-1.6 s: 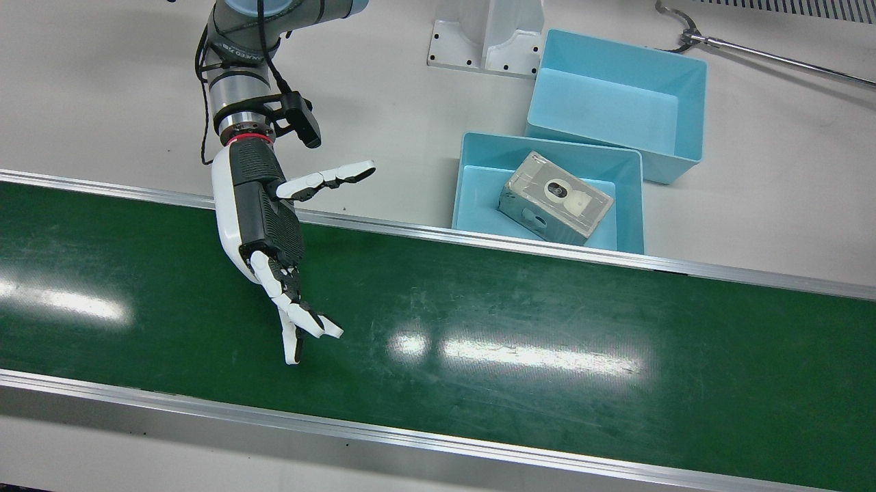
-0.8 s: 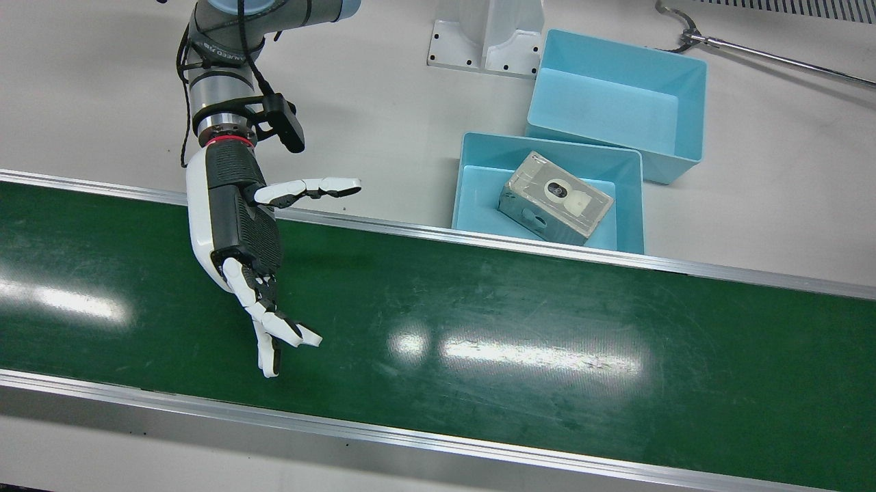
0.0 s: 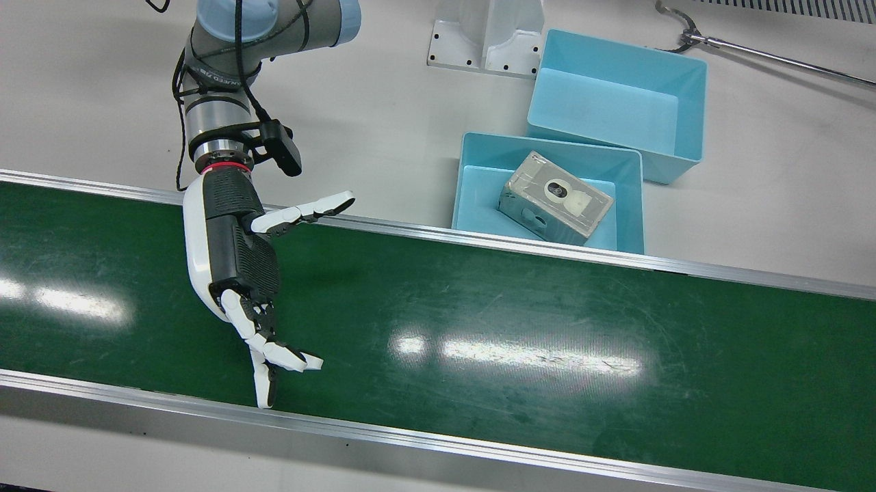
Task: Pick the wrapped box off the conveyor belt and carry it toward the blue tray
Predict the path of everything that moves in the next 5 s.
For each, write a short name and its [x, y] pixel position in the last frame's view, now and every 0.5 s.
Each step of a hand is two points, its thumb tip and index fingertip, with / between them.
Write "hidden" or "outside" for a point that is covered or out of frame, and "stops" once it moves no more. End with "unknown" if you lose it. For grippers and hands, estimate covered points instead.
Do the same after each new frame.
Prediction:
white plastic-wrapped box: hidden hidden hidden hidden hidden hidden [863, 378] [854, 372] [845, 366] [837, 360] [816, 354]
white and black robot hand: [353, 197]/[322, 364] [349, 199]/[313, 366] [345, 201]/[305, 369] [343, 202]/[300, 371] [349, 199]/[310, 367] [355, 196]/[319, 362] [360, 193]/[328, 359] [365, 189]/[335, 356] [372, 186]/[343, 352] [378, 184]/[353, 346] [392, 189]/[370, 344]

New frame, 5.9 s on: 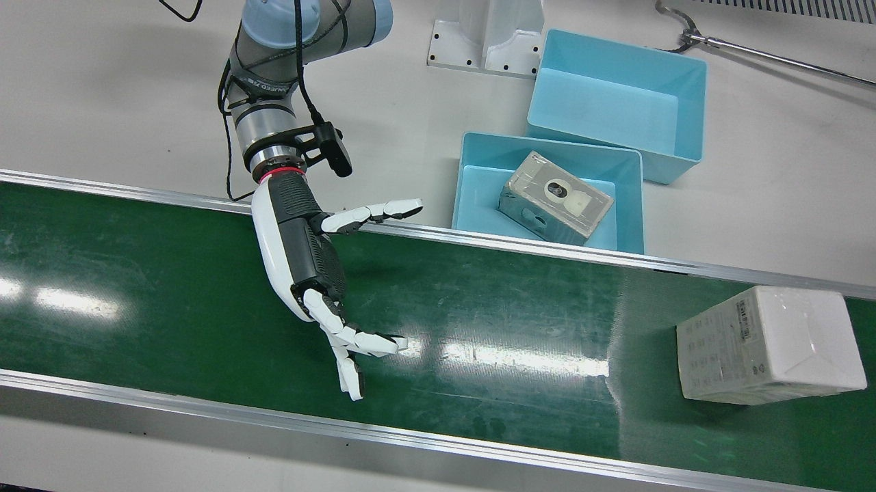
white plastic-wrapped box: [771, 344] [734, 340] [698, 335] [662, 330] [626, 324] [589, 319] [553, 314] [522, 310] [488, 305] [456, 298] [441, 289]
white and black robot hand: [422, 205]/[407, 343] [422, 203]/[404, 355] [422, 201]/[401, 366] [422, 200]/[399, 376] [427, 205]/[405, 378] [432, 210]/[411, 380] [437, 215]/[416, 382] [442, 216]/[417, 385] [445, 216]/[418, 387] [445, 217]/[420, 380] [441, 223]/[425, 356]

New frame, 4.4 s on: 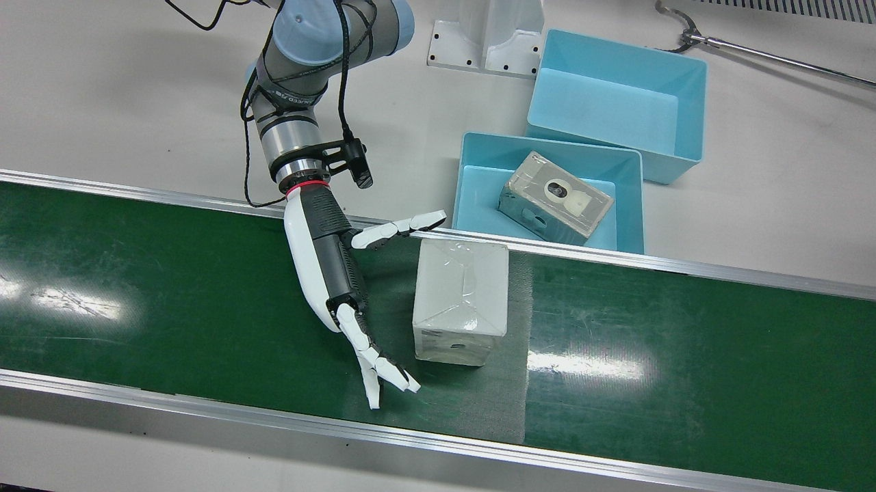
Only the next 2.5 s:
white plastic-wrapped box: [460, 301] [445, 292] [431, 283] [439, 252] [488, 183] [531, 123]
white and black robot hand: [446, 216]/[419, 387] [442, 221]/[424, 362] [438, 226]/[428, 338] [452, 204]/[446, 300] [497, 134]/[487, 237] [537, 74]/[523, 183]

